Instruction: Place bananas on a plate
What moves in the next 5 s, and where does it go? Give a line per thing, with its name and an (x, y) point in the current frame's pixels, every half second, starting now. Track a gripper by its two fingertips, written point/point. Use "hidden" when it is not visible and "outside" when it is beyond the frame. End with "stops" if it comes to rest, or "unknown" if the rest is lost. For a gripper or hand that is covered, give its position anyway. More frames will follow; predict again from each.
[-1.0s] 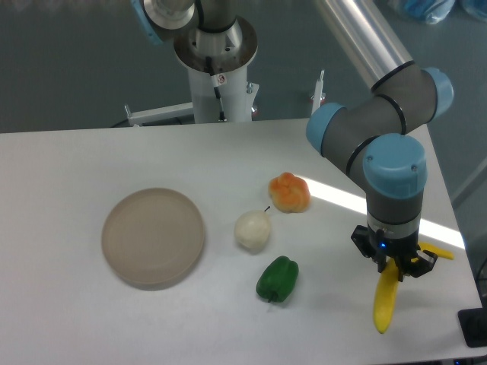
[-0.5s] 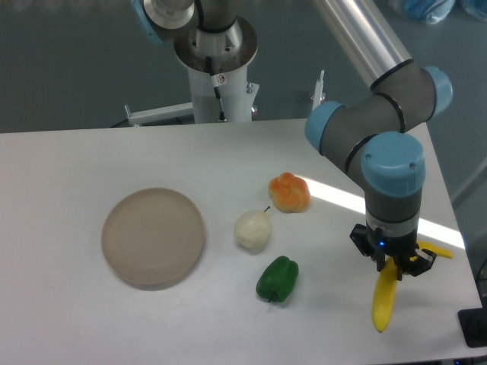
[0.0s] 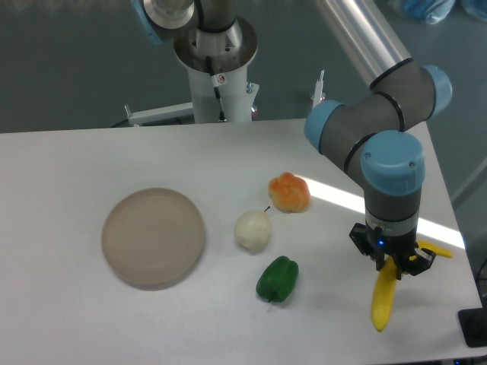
yellow banana: (394, 275) (380, 271) (321, 258) (265, 247) (214, 237) (164, 227) (151, 224) (147, 224) (146, 225) stops
gripper: (400, 277)/(381, 268) (389, 270)/(370, 263) (337, 259)/(318, 254) (246, 241)/(228, 236) (188, 238)/(170, 234) (167, 224)/(151, 219) (151, 222)/(136, 217) (150, 224)/(135, 219) (149, 225)/(134, 220) (148, 225)/(133, 220) (151, 226)/(130, 219)

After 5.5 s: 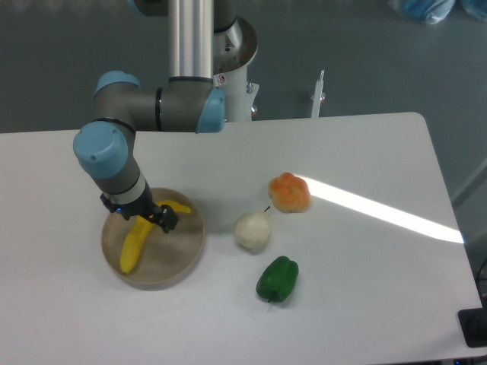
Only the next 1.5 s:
gripper: (163, 229)/(127, 216) (192, 232)/(154, 221) (230, 231)/(193, 216) (253, 226)/(219, 207)

